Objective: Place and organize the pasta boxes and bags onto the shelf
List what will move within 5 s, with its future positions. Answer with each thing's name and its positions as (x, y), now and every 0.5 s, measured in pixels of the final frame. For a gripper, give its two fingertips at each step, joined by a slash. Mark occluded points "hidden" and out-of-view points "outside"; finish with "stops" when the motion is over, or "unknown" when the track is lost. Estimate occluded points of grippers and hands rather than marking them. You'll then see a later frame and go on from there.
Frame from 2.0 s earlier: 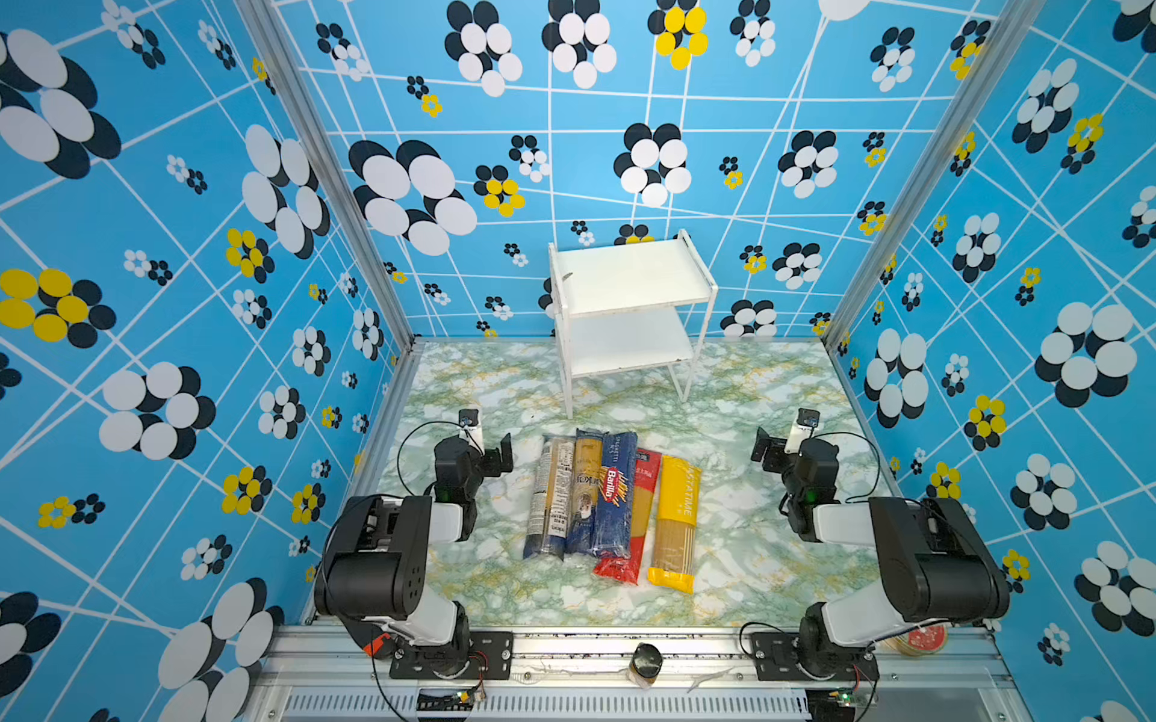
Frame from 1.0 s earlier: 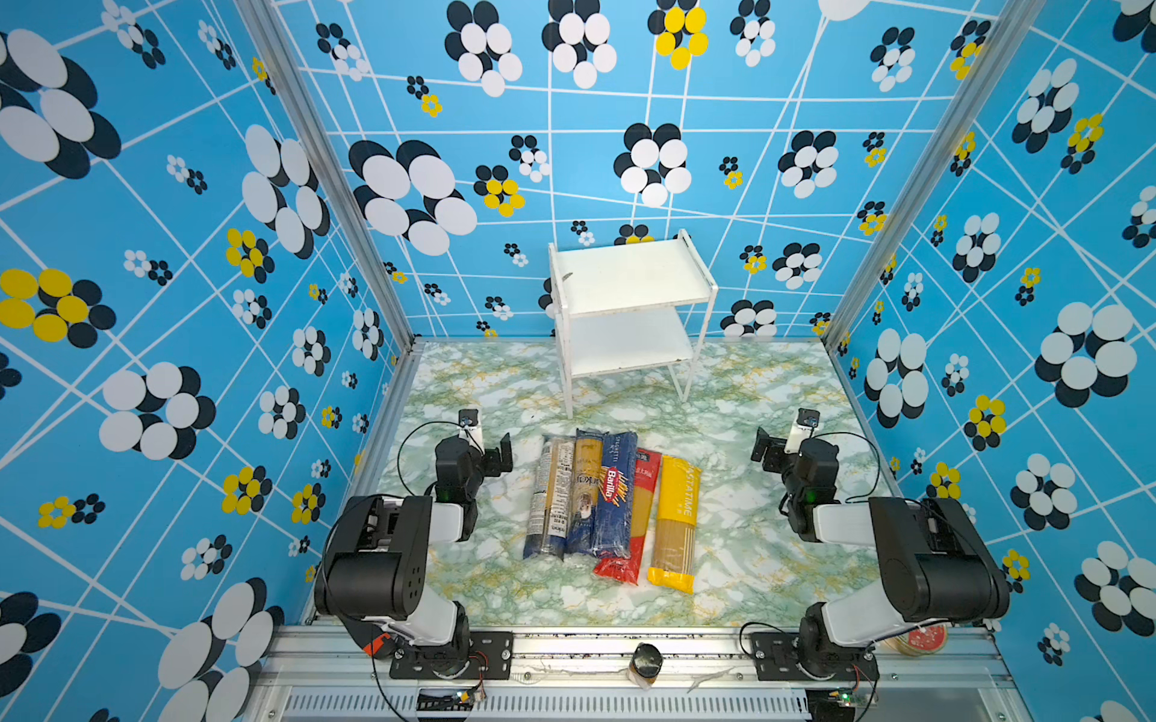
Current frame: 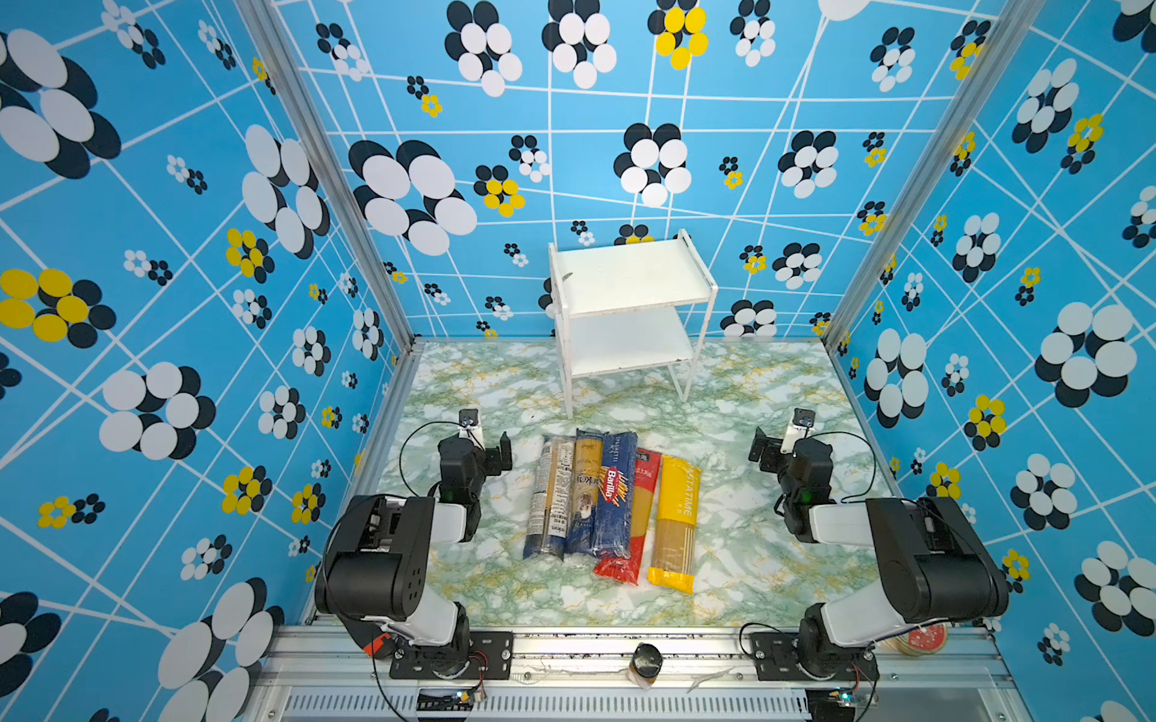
robot's left gripper: (463, 435)/(506, 435) (464, 436)/(507, 437) (467, 412)/(511, 413) (509, 432)/(550, 433) (520, 480)/(562, 479) (515, 491)/(557, 490) (513, 496)/(556, 493) (508, 510)/(551, 503) (520, 521)/(564, 517) (522, 523)/(568, 523) (522, 527)/(567, 528)
robot's right gripper: (759, 430)/(803, 437) (759, 430)/(804, 437) (762, 421)/(808, 427) (731, 415)/(775, 414) (672, 461)/(712, 451) (653, 469)/(692, 459) (649, 472)/(689, 462) (643, 475)/(682, 463) stops

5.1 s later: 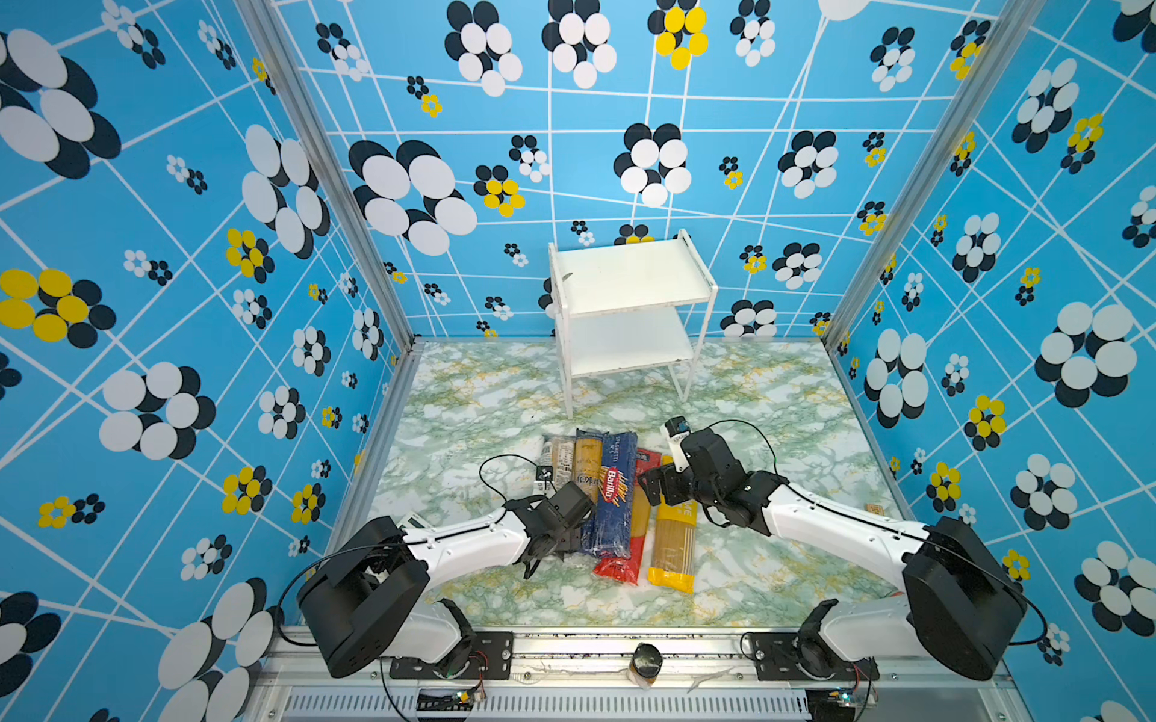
clear spaghetti bag with white label: (549, 496) (548, 496) (547, 497) (543, 498) (536, 498) (536, 482) (549, 431) (588, 328) (597, 255) (601, 213) (604, 235)
robot's left gripper: (522, 527)/(567, 527) (531, 528)/(566, 528) (539, 527)/(560, 527) (533, 530)/(553, 530) (523, 533)/(541, 531) (523, 520)/(539, 515) (532, 476)/(546, 474) (576, 378)/(590, 378) (596, 275)/(614, 271) (598, 258)/(618, 253) (598, 268)/(618, 266)
robot's right gripper: (639, 479)/(678, 466) (639, 479)/(678, 466) (639, 479)/(678, 466) (639, 478)/(677, 466) (636, 468)/(675, 453) (641, 470)/(681, 455) (644, 468)/(685, 453) (645, 469)/(686, 454) (650, 468)/(692, 453) (656, 471)/(698, 455) (659, 473)/(701, 458)

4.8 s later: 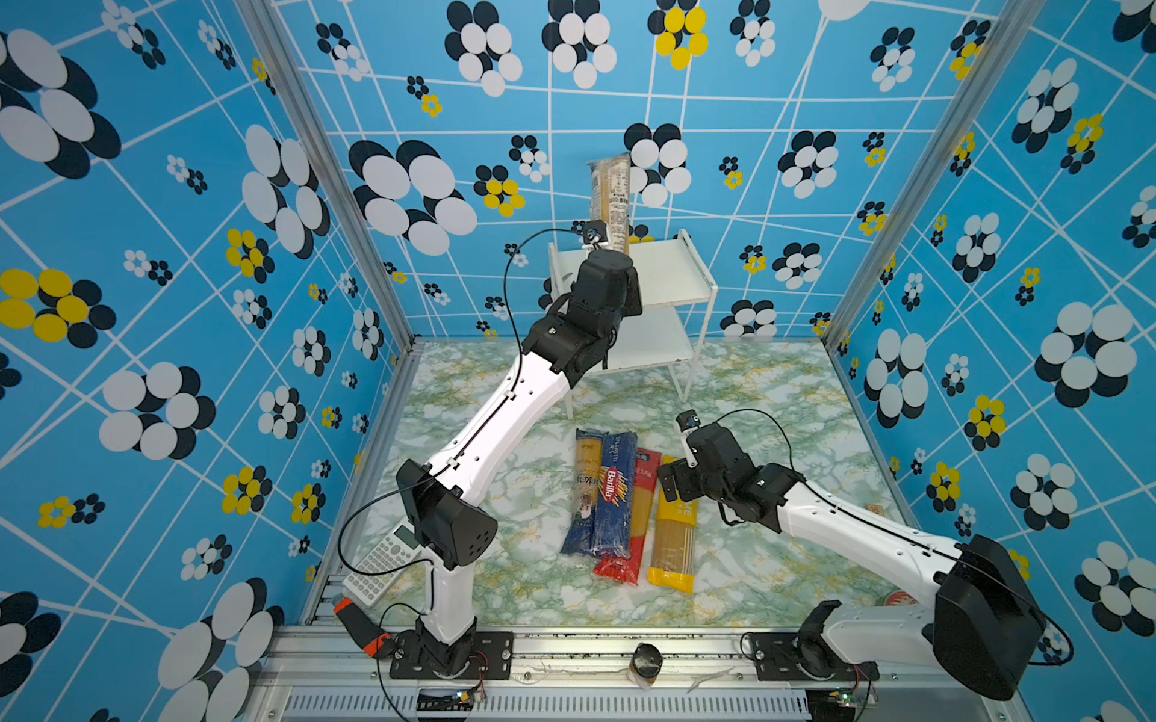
clear spaghetti bag with white label: (607, 235) (599, 235) (593, 239) (591, 244) (591, 246) (591, 249) (590, 267) (589, 278) stops
robot's left gripper: (605, 272)/(624, 270) (590, 265)/(610, 264) (591, 276)/(610, 275) (585, 276)/(604, 275) (584, 278)/(603, 277) (584, 283)/(603, 282) (582, 283)/(603, 283) (573, 275)/(612, 273) (579, 271)/(631, 271) (590, 260)/(650, 266) (580, 304)/(639, 315)
robot's right gripper: (659, 473)/(701, 458) (659, 473)/(701, 458) (658, 473)/(701, 458) (658, 473)/(700, 459) (663, 476)/(706, 463) (666, 476)/(709, 464) (667, 475)/(711, 463) (670, 486)/(713, 472) (672, 486)/(715, 471) stops

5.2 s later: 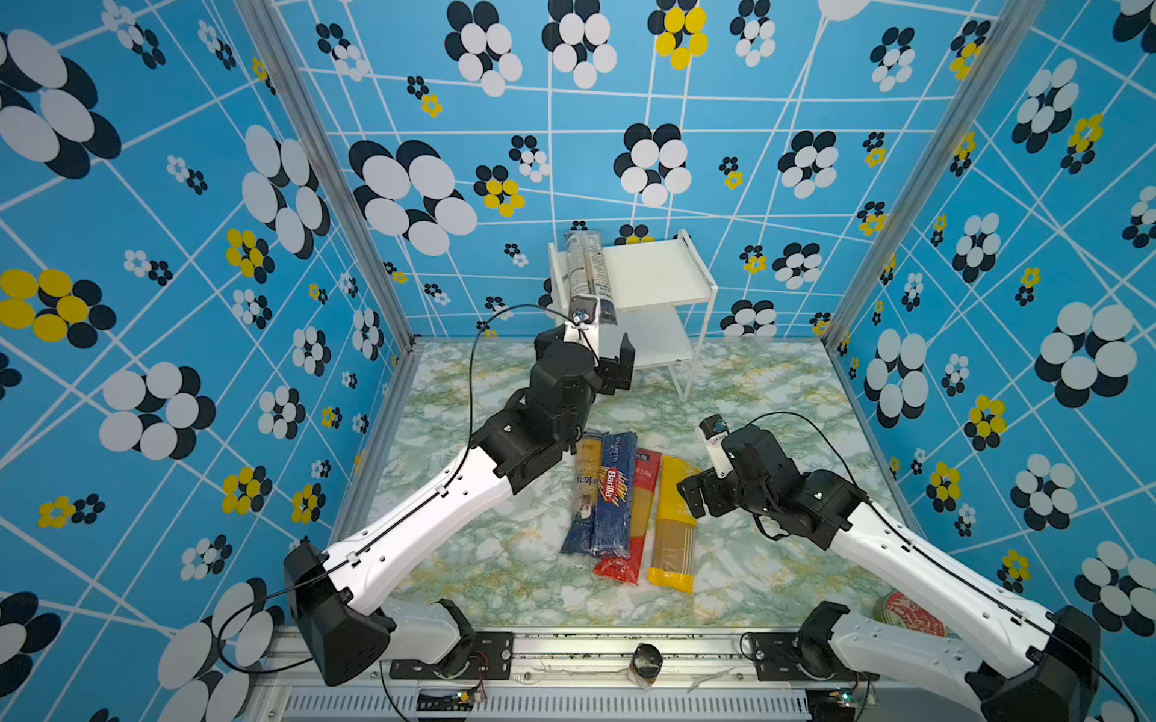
blue Barilla pasta bag: (614, 493) (614, 493) (614, 493) (614, 493) (614, 493) (614, 493) (633, 493) (652, 492) stops
red spaghetti bag: (630, 516) (630, 516) (630, 516) (630, 516) (630, 516) (630, 516) (646, 515) (663, 516) stops
yellow spaghetti bag: (676, 523) (676, 523) (676, 523) (676, 523) (676, 523) (676, 523) (684, 526) (699, 532) stops
robot's left gripper: (567, 327)/(626, 336) (547, 403)/(600, 409) (555, 452)/(603, 458) (549, 488)/(596, 490) (532, 517)/(579, 517) (527, 520)/(573, 519) (532, 522)/(578, 521) (556, 518)/(602, 522) (560, 524)/(604, 531) (569, 532)/(599, 537) (577, 529)/(592, 531)
robot's right gripper: (679, 487)/(722, 468) (674, 491)/(717, 472) (656, 488)/(697, 473) (638, 482)/(678, 470) (602, 491)/(641, 475) (601, 497)/(641, 477) (626, 495)/(667, 479) (638, 494)/(679, 477) stops

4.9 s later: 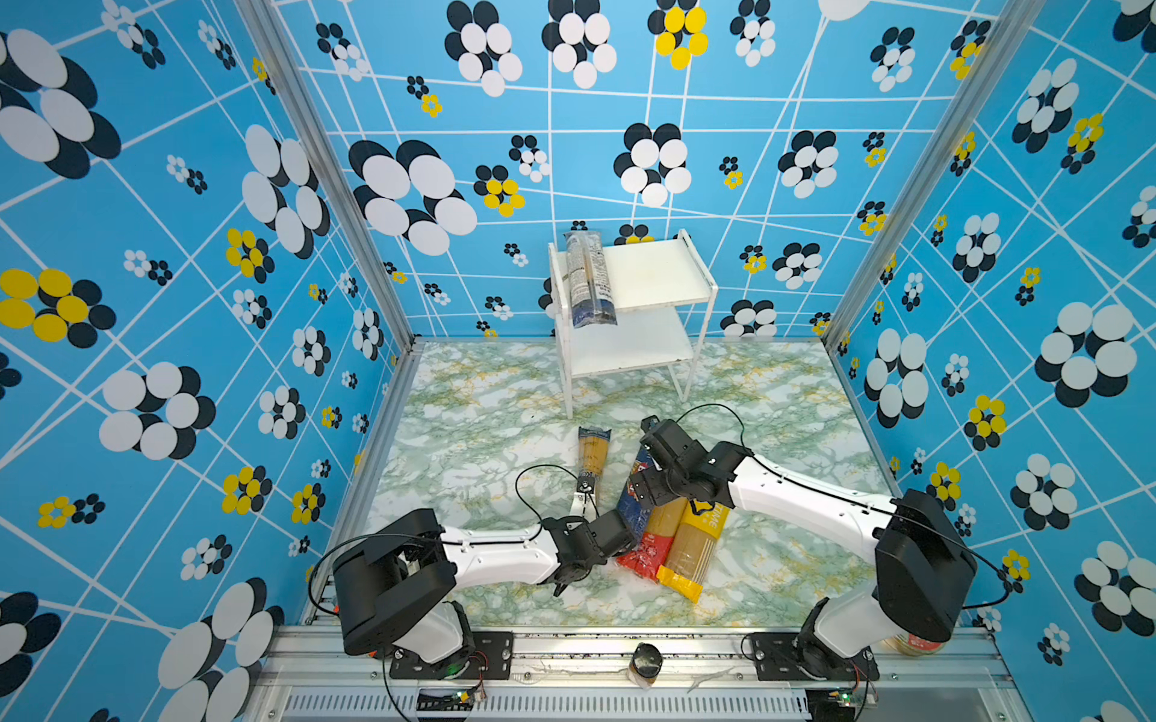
navy and yellow spaghetti bag: (589, 491) (588, 491) (580, 495) (578, 497) (583, 486) (603, 467) (639, 426) (690, 362) (721, 282) (699, 215) (667, 234)
robot's left gripper: (577, 530)/(592, 531) (575, 529)/(590, 531) (562, 528)/(577, 531) (562, 528)/(577, 533) (559, 518)/(575, 521) (576, 510)/(592, 513) (610, 471)/(625, 474) (665, 408)/(681, 412) (694, 332)/(712, 334) (689, 275)/(709, 275) (658, 283)/(676, 281)
robot's right gripper: (638, 487)/(679, 469) (637, 485)/(679, 466) (641, 481)/(683, 462) (645, 475)/(687, 457) (652, 467)/(696, 451) (681, 457)/(727, 449) (692, 462)/(736, 460) stops

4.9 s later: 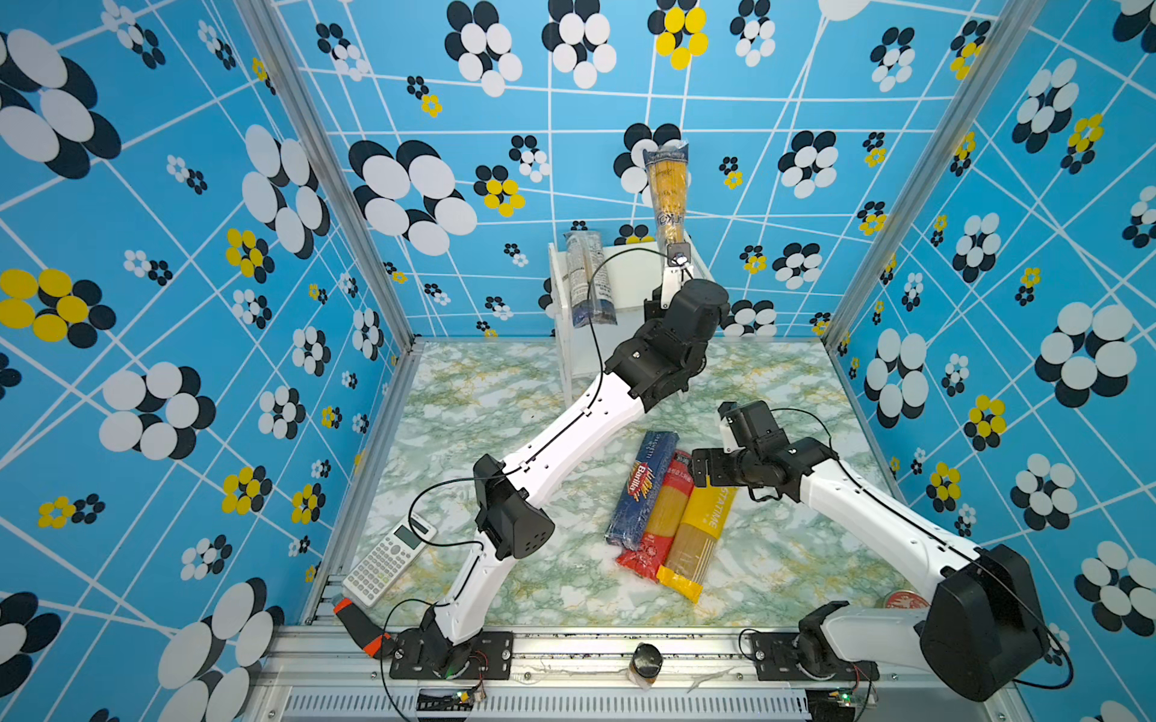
navy and yellow spaghetti bag: (676, 231) (645, 242) (639, 251) (636, 258) (632, 276) stops
blue Barilla pasta bag: (643, 489) (643, 489) (643, 489) (643, 489) (643, 489) (643, 489) (643, 489) (643, 489) (639, 489) (616, 486) (616, 486)
robot's left gripper: (665, 283)/(683, 282) (643, 290)/(660, 287) (636, 294)/(653, 291) (635, 302)/(652, 299) (626, 285)/(651, 278) (624, 296)/(667, 290) (619, 313)/(678, 323) (576, 423)/(623, 436) (536, 466)/(581, 468) (527, 474)/(572, 473) (513, 492)/(556, 488)
robot's right gripper: (690, 469)/(733, 467) (689, 469)/(732, 467) (688, 468)/(731, 466) (687, 468)/(731, 467) (687, 469)/(730, 468) (686, 471)/(729, 469) (683, 469)/(725, 468) (652, 487)/(694, 481) (624, 478)/(665, 471) (594, 480)/(633, 466) (592, 507)/(632, 492)

